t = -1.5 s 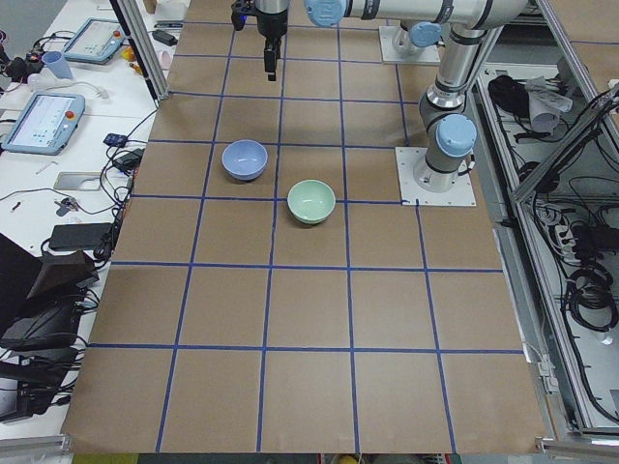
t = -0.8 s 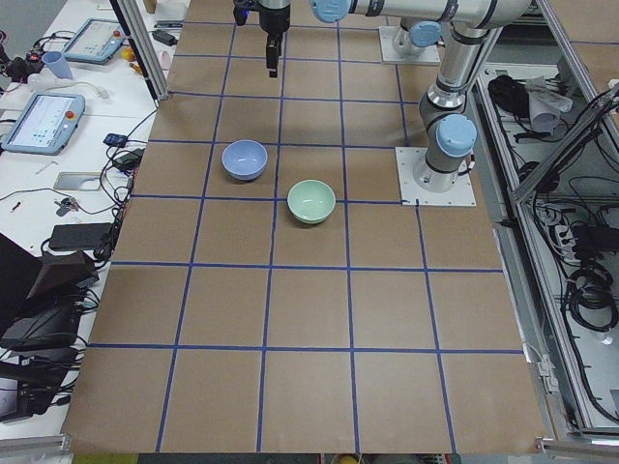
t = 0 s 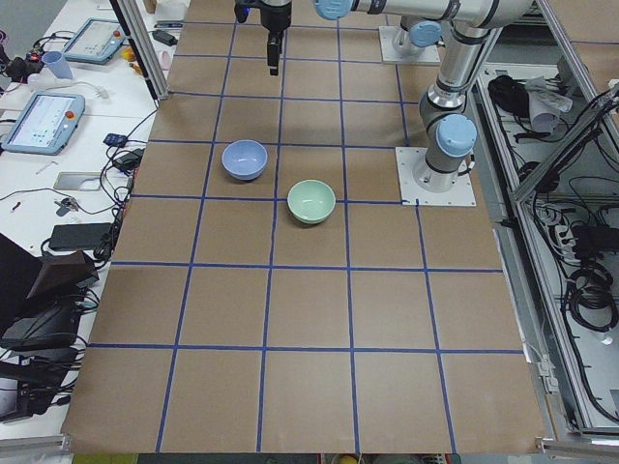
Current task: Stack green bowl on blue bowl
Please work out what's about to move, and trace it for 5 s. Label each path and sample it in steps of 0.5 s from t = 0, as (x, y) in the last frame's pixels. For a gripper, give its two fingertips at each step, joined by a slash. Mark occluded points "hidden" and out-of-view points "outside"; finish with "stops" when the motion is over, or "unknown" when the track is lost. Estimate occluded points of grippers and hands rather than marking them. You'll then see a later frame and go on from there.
robot's left gripper: (275, 76)/(278, 56) (275, 78)/(278, 57) (277, 83)/(280, 63) (285, 113)/(286, 92) (292, 147)/(293, 124) (293, 180)/(294, 156) (296, 207)/(299, 183) (299, 225)/(304, 200) (306, 232)/(310, 207) (311, 236)/(315, 211) (313, 237)/(316, 212)

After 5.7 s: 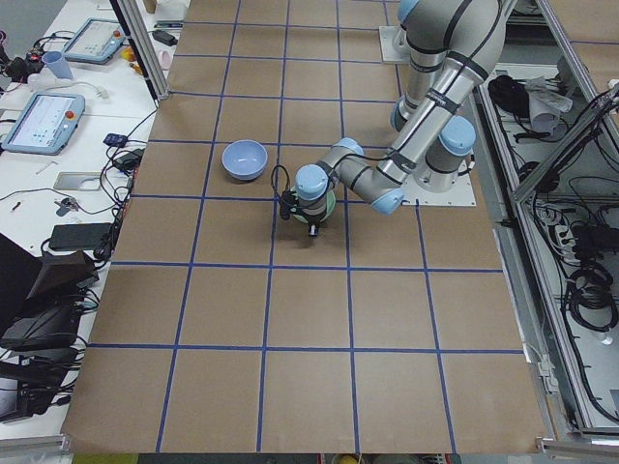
green bowl: (311, 202) (312, 202) (313, 201) (307, 194) (294, 179) (281, 164) (269, 148) (255, 138) (243, 141) (239, 148) (241, 152)
robot's left gripper: (315, 235)/(317, 215) (316, 228)/(316, 223) (315, 228)/(315, 224) (310, 223)/(310, 220) (300, 209)/(300, 206) (279, 187)/(279, 184) (267, 171)/(267, 169) (255, 160)/(255, 157) (244, 166)/(243, 163) (240, 168)/(240, 166) (241, 171)/(241, 169)

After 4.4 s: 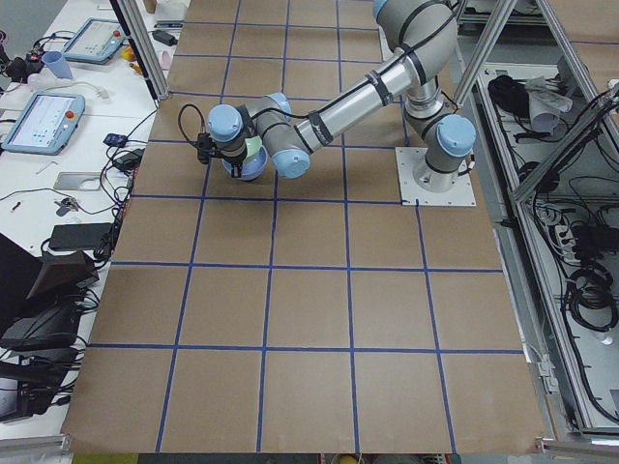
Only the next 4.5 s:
robot's left gripper: (240, 168)/(240, 166) (241, 171)/(241, 169) (241, 169)/(241, 167) (243, 173)/(243, 160) (243, 172)/(244, 148) (250, 143)/(253, 120) (264, 108)/(266, 87) (274, 90)/(278, 71) (276, 84)/(280, 66) (276, 85)/(280, 66)

